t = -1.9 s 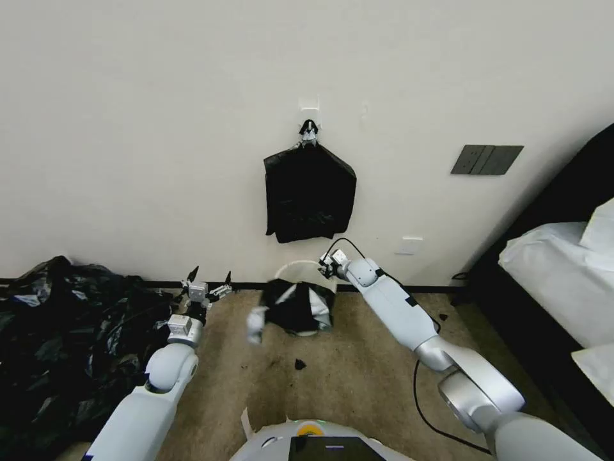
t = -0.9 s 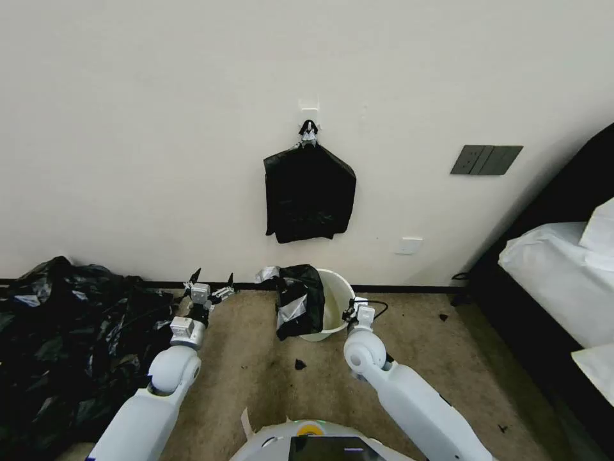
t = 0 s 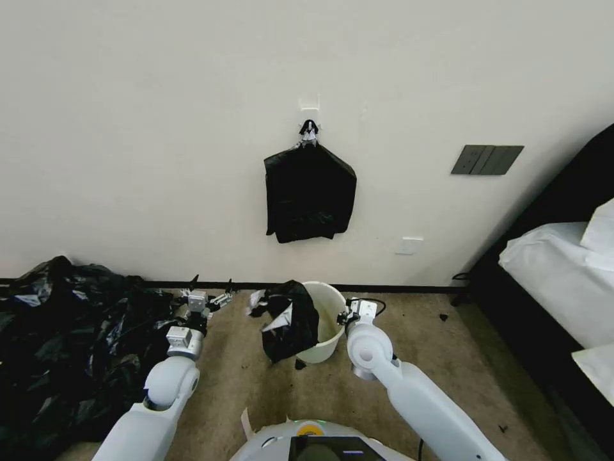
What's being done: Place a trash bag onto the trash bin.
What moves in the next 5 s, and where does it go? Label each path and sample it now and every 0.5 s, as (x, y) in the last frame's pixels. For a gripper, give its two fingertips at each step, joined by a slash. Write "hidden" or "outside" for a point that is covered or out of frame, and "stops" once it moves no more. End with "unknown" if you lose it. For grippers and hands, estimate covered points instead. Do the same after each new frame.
white plastic trash bin: (313, 321) (316, 321) (316, 321) (316, 321) (318, 321) (318, 321) (318, 321) (318, 321) (316, 321) (307, 325) (299, 323)
robot's left gripper: (198, 275)/(231, 279) (195, 278)/(227, 280) (191, 290)/(221, 286) (181, 297)/(212, 292) (186, 295)/(216, 290) (223, 303)/(250, 299) (258, 301)/(282, 297) (267, 305)/(292, 308) (280, 306)/(304, 310) (281, 307)/(295, 311) (275, 308)/(276, 308)
robot's right gripper: (347, 313)/(345, 312) (358, 307)/(346, 305) (316, 275)/(289, 284) (286, 280)/(266, 292) (291, 293)/(284, 298) (300, 292)/(299, 292) (293, 302)/(293, 302) (290, 300)/(290, 300) (289, 299)/(289, 299) (297, 296)/(297, 296) (309, 287)/(309, 287)

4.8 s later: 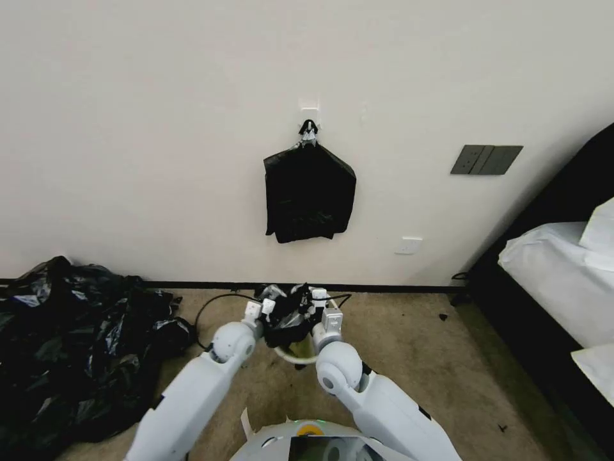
white plastic trash bin: (301, 327) (295, 318) (290, 316) (291, 319) (292, 321) (288, 322) (283, 316) (273, 300) (266, 287) (265, 285) (270, 288)
black trash bag with silver trim: (290, 315) (279, 306) (274, 302) (274, 303) (277, 304) (283, 297) (288, 295) (279, 293) (271, 283) (271, 281) (275, 285)
robot's left gripper: (278, 312)/(284, 314) (268, 298)/(269, 298) (266, 290)/(266, 290) (267, 291)/(267, 291) (270, 294)/(271, 294) (267, 291)/(267, 291) (267, 282)/(267, 282) (258, 266)/(258, 266) (245, 262)/(245, 262) (242, 261)/(242, 261) (250, 263)/(250, 263)
robot's right gripper: (303, 289)/(303, 289) (310, 294)/(309, 294) (307, 293)/(292, 301) (300, 290)/(281, 307) (289, 292)/(283, 297) (303, 278)/(303, 278) (325, 287)/(325, 287) (315, 308)/(314, 308) (316, 297)/(306, 303) (313, 288)/(289, 307) (292, 297)/(275, 316)

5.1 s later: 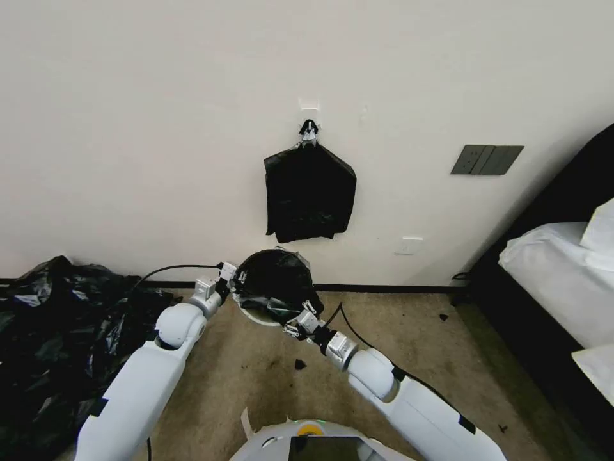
white plastic trash bin: (272, 288) (274, 286) (276, 283) (278, 280) (274, 275) (275, 278) (280, 286) (286, 288) (293, 292) (297, 295) (299, 300)
black trash bag with silver trim: (276, 285) (277, 284) (278, 282) (279, 280) (275, 276) (276, 278) (281, 286) (287, 288) (295, 291) (298, 294) (300, 298)
robot's left gripper: (250, 263)/(251, 263) (252, 263)/(252, 263) (252, 259)/(252, 260) (252, 257)/(253, 257) (246, 255)/(247, 255) (246, 257)/(246, 257) (252, 264)/(253, 264) (261, 266)/(261, 266) (266, 269)/(267, 269) (268, 271)/(268, 271) (271, 274)/(271, 274)
robot's right gripper: (290, 299)/(276, 315) (283, 315)/(280, 319) (271, 329)/(271, 329) (288, 318)/(288, 319) (302, 311)/(302, 311) (303, 307)/(300, 313) (322, 315)/(318, 345) (301, 277)/(289, 294) (301, 287)/(299, 288) (296, 289)/(296, 289) (303, 285)/(303, 285)

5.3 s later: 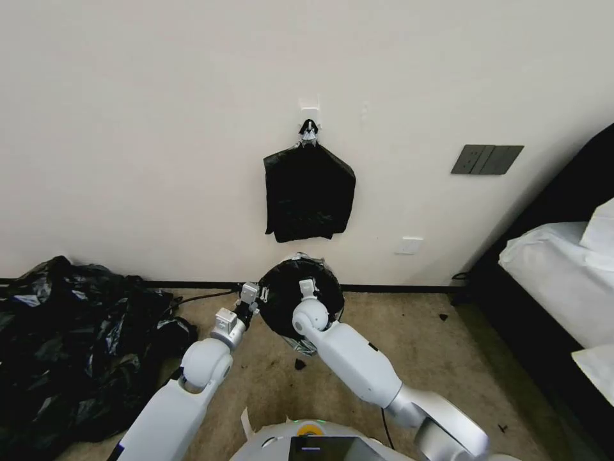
white plastic trash bin: (301, 303) (302, 303) (303, 304) (303, 304) (292, 299) (281, 292) (275, 300) (292, 312) (300, 310) stops
black trash bag with silver trim: (301, 301) (302, 301) (303, 302) (303, 303) (293, 298) (282, 292) (276, 300) (292, 312) (300, 305) stops
robot's left gripper: (271, 274)/(271, 274) (271, 274)/(271, 274) (273, 276)/(273, 276) (274, 276)/(274, 276) (262, 274)/(263, 275) (247, 270)/(247, 270) (239, 288)/(239, 288) (263, 314)/(263, 314) (266, 307)/(275, 304) (238, 298)/(265, 292) (190, 273)/(228, 269)
robot's right gripper: (314, 283)/(314, 283) (310, 282)/(310, 282) (304, 282)/(304, 282) (315, 281)/(315, 281) (298, 276)/(287, 279) (322, 283)/(296, 294) (342, 280)/(312, 289) (340, 255)/(304, 266) (347, 257)/(311, 266) (352, 259)/(316, 265) (388, 271)/(350, 270)

